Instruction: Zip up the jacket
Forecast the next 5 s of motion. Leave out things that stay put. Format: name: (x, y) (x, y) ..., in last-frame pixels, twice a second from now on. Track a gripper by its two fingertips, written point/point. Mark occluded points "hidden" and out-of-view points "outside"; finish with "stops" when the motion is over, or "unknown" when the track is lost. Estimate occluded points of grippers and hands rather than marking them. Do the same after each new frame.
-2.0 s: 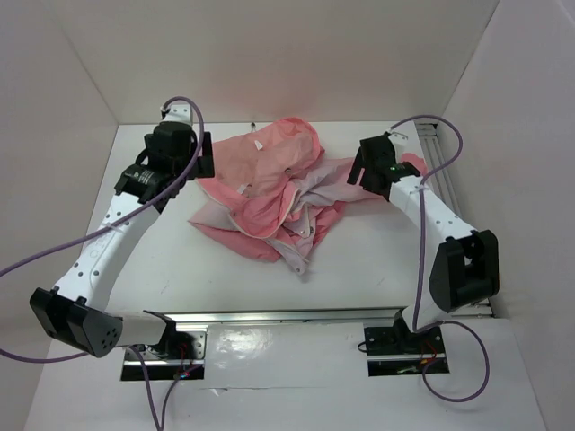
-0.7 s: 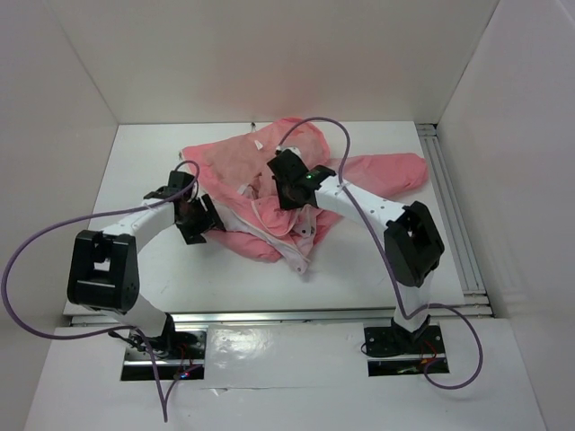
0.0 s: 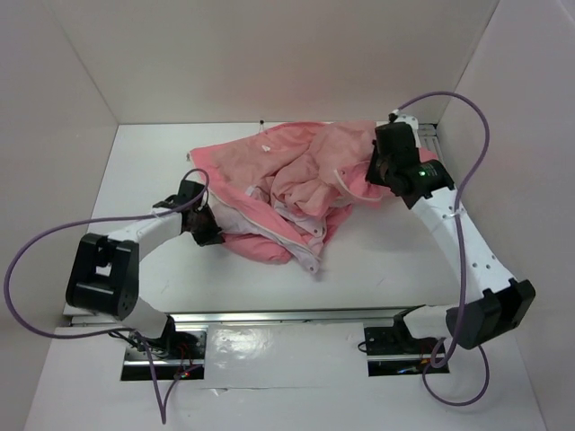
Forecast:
pink jacket: (301, 189) (304, 208) (304, 208) (304, 208) (303, 206) (306, 205) (307, 209) stops
robot's left gripper: (223, 241)/(223, 241) (198, 254)/(217, 244) (184, 207)/(205, 192) (202, 206)/(219, 194) (212, 189)/(212, 189) (271, 147)/(271, 147) (290, 194)/(311, 203) (293, 176)/(315, 183) (292, 195)/(313, 202) (282, 178)/(303, 184) (281, 174)/(303, 178)
robot's right gripper: (374, 172)/(374, 172) (398, 175)/(398, 175) (343, 167)/(345, 167) (335, 153)/(362, 160) (346, 128)/(377, 136) (340, 130)/(371, 138) (382, 153)/(407, 166) (350, 197)/(363, 216) (342, 186)/(349, 204) (337, 185)/(338, 187) (335, 186)/(341, 203)

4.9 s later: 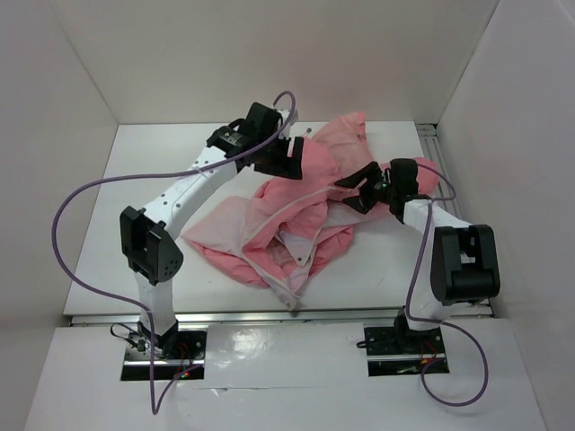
robot's left gripper: (279, 172)/(301, 176) (278, 215)/(299, 223) (282, 223)/(282, 223) (286, 234)/(286, 234) (260, 177)/(281, 181) (301, 157)/(307, 157) (313, 155)/(309, 157) (318, 156)/(313, 156) (317, 158)/(314, 156) (313, 166)/(313, 165) (310, 170)/(310, 171)
robot's right gripper: (336, 183)/(342, 199) (335, 185)/(340, 202) (342, 185)/(342, 185) (335, 150)/(335, 150) (335, 152)/(335, 152) (324, 164)/(324, 164) (318, 173)/(318, 173) (312, 178)/(312, 178) (311, 178)/(311, 178) (317, 184)/(317, 183) (352, 170)/(366, 175)

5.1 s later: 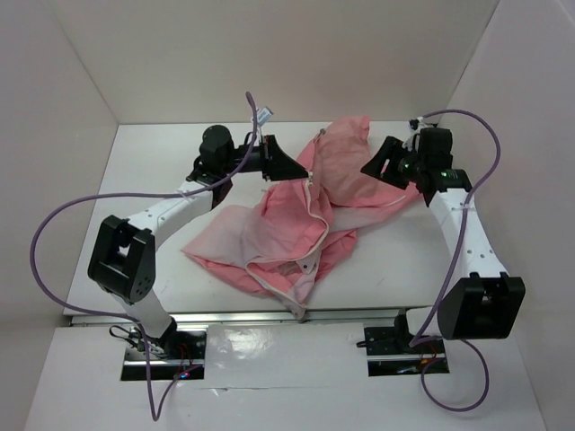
pink jacket: (306, 215) (306, 215) (306, 215) (306, 215) (307, 214) (310, 211) (314, 199) (304, 211) stops
robot's left gripper: (308, 173)/(309, 173) (304, 167)/(304, 167) (304, 164)/(304, 164) (303, 165)/(304, 165) (303, 165)/(304, 165) (286, 145)/(286, 145) (223, 88)/(224, 88) (225, 118)/(226, 117) (210, 135)/(211, 135) (208, 135)/(209, 135) (215, 137)/(216, 136)
robot's right gripper: (363, 169)/(379, 177) (393, 185)/(405, 196) (389, 186)/(401, 198) (385, 188)/(399, 202) (392, 193)/(392, 193) (420, 158)/(420, 158) (473, 87)/(473, 87) (310, 160)/(310, 160) (284, 223)/(300, 220) (363, 170)/(384, 179) (360, 190)/(378, 205)

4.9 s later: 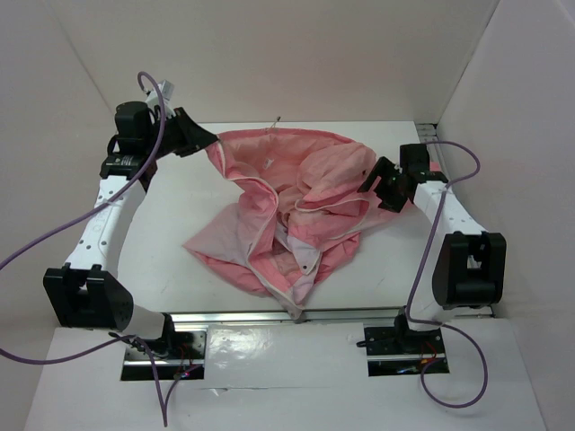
robot's left gripper: (214, 136)/(216, 136) (217, 137)/(218, 137) (218, 136)/(219, 135) (206, 124)/(207, 124) (206, 125)/(207, 124) (206, 126)/(207, 125) (207, 128)/(208, 127) (210, 128)/(211, 128) stops
robot's right gripper: (360, 191)/(379, 205) (356, 200)/(359, 204) (366, 193)/(366, 193) (327, 256)/(343, 261) (351, 184)/(371, 197) (344, 172)/(355, 187) (373, 149)/(373, 149) (439, 190)/(439, 190) (325, 128)/(328, 129) (351, 130)/(376, 140) (339, 177)/(351, 182)

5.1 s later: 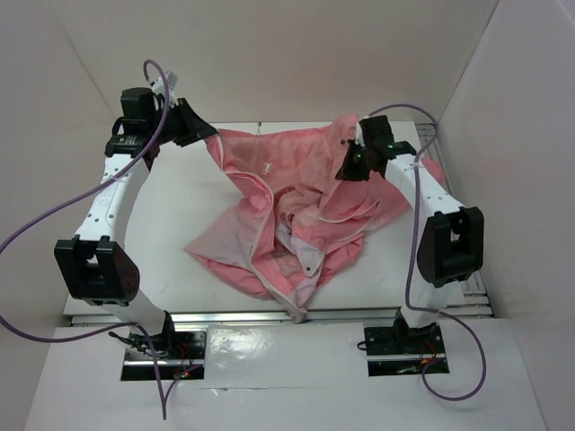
robot's right gripper: (336, 177)/(336, 177) (259, 163)/(281, 161) (344, 165)/(361, 169) (337, 218)/(352, 222) (352, 197)/(379, 206) (357, 215)/(358, 215) (379, 215)/(379, 215) (349, 218)/(368, 224) (277, 236)/(301, 221) (289, 245)/(305, 229) (294, 250)/(306, 237)

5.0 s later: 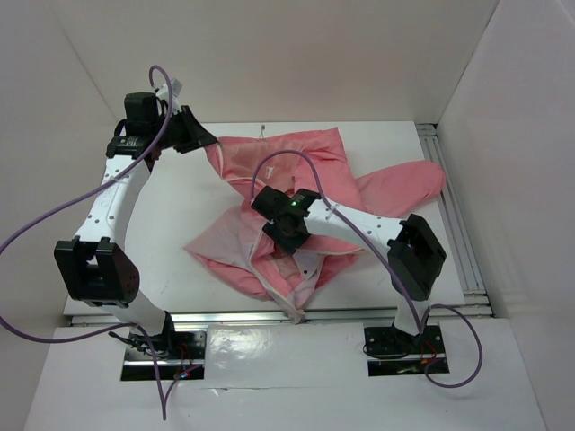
robot's left gripper: (214, 139)/(215, 139) (213, 139)/(215, 138) (213, 139)/(214, 138) (213, 140)/(214, 140) (213, 142)/(214, 141) (215, 142)/(217, 142) (239, 161)/(240, 161) (247, 162)/(247, 162) (253, 164)/(253, 164) (256, 166)/(256, 165) (258, 162)/(258, 162)
robot's right gripper: (294, 249)/(305, 237) (290, 241)/(302, 230) (290, 239)/(299, 231) (292, 241)/(296, 238) (303, 232)/(305, 231) (318, 208)/(319, 208) (307, 162)/(308, 162) (281, 168)/(282, 168) (276, 165)/(276, 165) (279, 179)/(280, 179) (277, 173)/(278, 172)

